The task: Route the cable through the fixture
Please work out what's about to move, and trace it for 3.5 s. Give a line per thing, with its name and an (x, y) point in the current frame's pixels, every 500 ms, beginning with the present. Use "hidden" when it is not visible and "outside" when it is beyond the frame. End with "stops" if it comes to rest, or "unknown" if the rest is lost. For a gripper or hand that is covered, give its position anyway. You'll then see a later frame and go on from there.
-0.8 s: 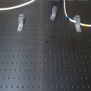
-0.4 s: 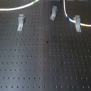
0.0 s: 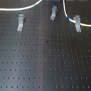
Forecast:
white cable with colored bands: (45, 11) (45, 11) (45, 11) (45, 11) (45, 10) (46, 11) (46, 11) (47, 13)

